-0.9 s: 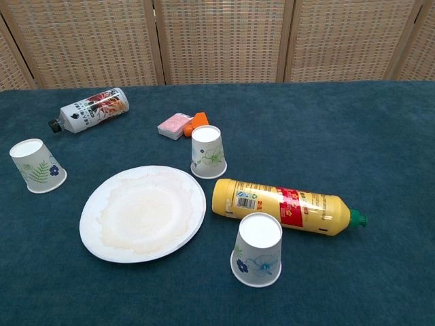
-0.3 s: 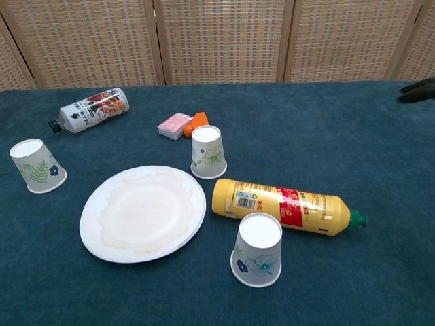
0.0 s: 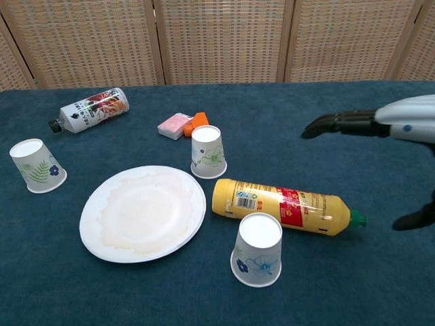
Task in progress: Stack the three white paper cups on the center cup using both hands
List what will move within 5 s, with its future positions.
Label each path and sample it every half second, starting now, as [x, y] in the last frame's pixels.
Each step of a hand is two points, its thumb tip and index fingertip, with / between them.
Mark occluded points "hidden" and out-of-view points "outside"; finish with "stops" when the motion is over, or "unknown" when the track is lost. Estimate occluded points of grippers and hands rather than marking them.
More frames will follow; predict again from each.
white paper cup with blue flowers: [257, 250] [257, 250] [257, 250] [250, 219] [235, 146] [220, 110] [217, 105] [210, 111] [207, 138] [207, 148] [207, 149]
right robot hand: [394, 227]/[303, 136] [311, 268]/[228, 192] [287, 272]/[225, 217] [265, 232]/[230, 195] [242, 153]/[219, 125] [219, 113]/[203, 87] [214, 106]/[200, 81] [207, 112]/[195, 87] [208, 119]/[179, 73] [248, 103]/[205, 46] [400, 107]/[358, 41]

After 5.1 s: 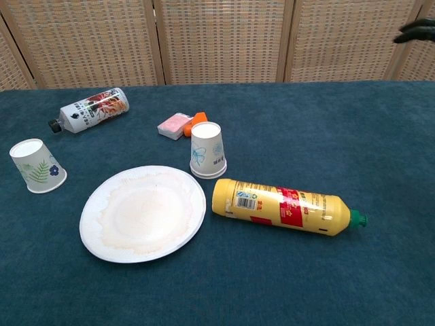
white paper cup with green fern: [38, 166] [38, 166] [38, 166] [31, 168] [52, 125] [134, 76] [188, 88] [205, 102] [203, 112] [206, 133] [207, 144]
left robot hand: outside [0, 156]/[45, 101] [15, 170]/[58, 130] [20, 173]/[35, 147] [36, 130]/[51, 101] [118, 77]/[136, 47] [176, 86]/[193, 60] [198, 101]/[213, 77] [195, 108]/[215, 78] [191, 109]/[231, 53] [175, 86]/[213, 22]

